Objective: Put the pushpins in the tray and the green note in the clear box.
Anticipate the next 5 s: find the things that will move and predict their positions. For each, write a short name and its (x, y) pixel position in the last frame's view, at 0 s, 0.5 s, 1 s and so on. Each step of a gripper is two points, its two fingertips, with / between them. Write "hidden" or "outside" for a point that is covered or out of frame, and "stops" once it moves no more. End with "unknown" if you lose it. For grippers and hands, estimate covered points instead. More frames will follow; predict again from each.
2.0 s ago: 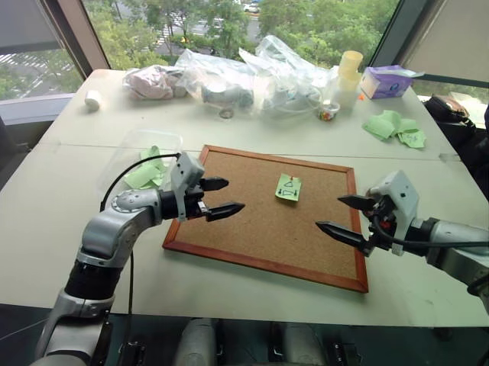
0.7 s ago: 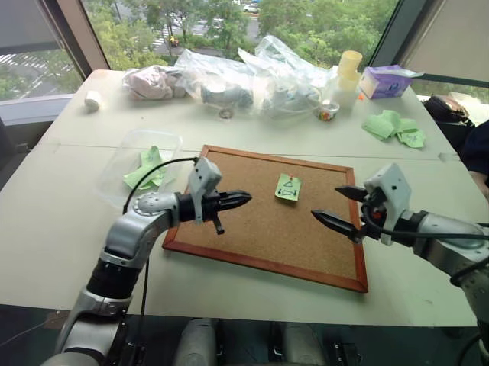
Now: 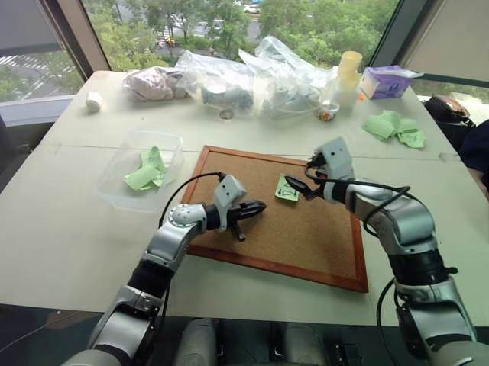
red pushpin: hidden hidden (285, 178) (286, 177) hidden hidden hidden hidden (371, 198) (369, 198) hidden
blue pushpin: (296, 193) (293, 193) (290, 193) (290, 193) (290, 193) (290, 193) (290, 193) hidden hidden (286, 193) hidden
right gripper: (284, 176)/(307, 163) (283, 177)/(295, 169) (283, 178)/(287, 176) (314, 179)/(318, 175) (369, 192)/(373, 187) (373, 204)/(387, 199) (342, 198)/(368, 190) (302, 193)/(323, 185) (279, 192)/(293, 184) (292, 186)/(298, 184) (345, 169)/(350, 167)

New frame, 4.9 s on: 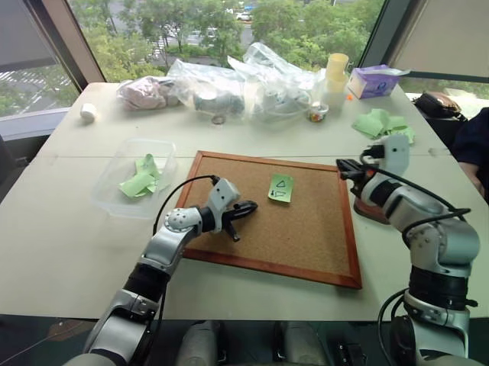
green paper note: (280, 188) (280, 188) (280, 188) (280, 188) (280, 188) (279, 188) (290, 174) (297, 169) (288, 184) (282, 191) (279, 190)
red pushpin: hidden (371, 198) hidden hidden (380, 204) (380, 204) hidden hidden hidden hidden hidden
brown wooden tray: (376, 204) (376, 204) (384, 210) hidden (384, 210) (383, 210) (383, 210) (384, 210) (388, 210) stops
left gripper: (258, 205)/(254, 203) (258, 205)/(255, 203) (259, 205)/(256, 203) (258, 205)/(255, 202) (258, 204)/(255, 202) (256, 204)/(253, 201) (256, 204)/(253, 201) (263, 199)/(256, 196) (280, 186)/(265, 182) (287, 183)/(277, 180) (283, 181)/(279, 180)
right gripper: (336, 161)/(342, 159) (378, 199)/(383, 195) (363, 196)/(394, 194) (330, 187)/(359, 181) (287, 187)/(311, 179) (268, 192)/(279, 187) (278, 181)/(282, 179) (284, 178)/(288, 175) (275, 195)/(279, 192) (270, 203)/(274, 200) (290, 206)/(293, 203)

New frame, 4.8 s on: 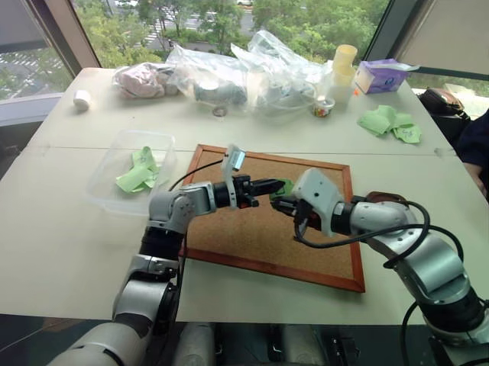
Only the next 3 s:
green paper note: (281, 191) (275, 188) (269, 186) (265, 183) (250, 164) (164, 141) (149, 168)
left gripper: (286, 183)/(282, 181) (279, 179)/(275, 177) (272, 174)/(268, 173) (266, 171)/(262, 170) (250, 150)/(246, 149) (161, 129)/(157, 127) (157, 139)/(136, 135)
right gripper: (270, 204)/(274, 201) (318, 210)/(322, 207) (366, 216)/(370, 213) (389, 218)/(401, 214) (353, 196)/(375, 188) (298, 190)/(314, 176) (295, 196)/(309, 180)

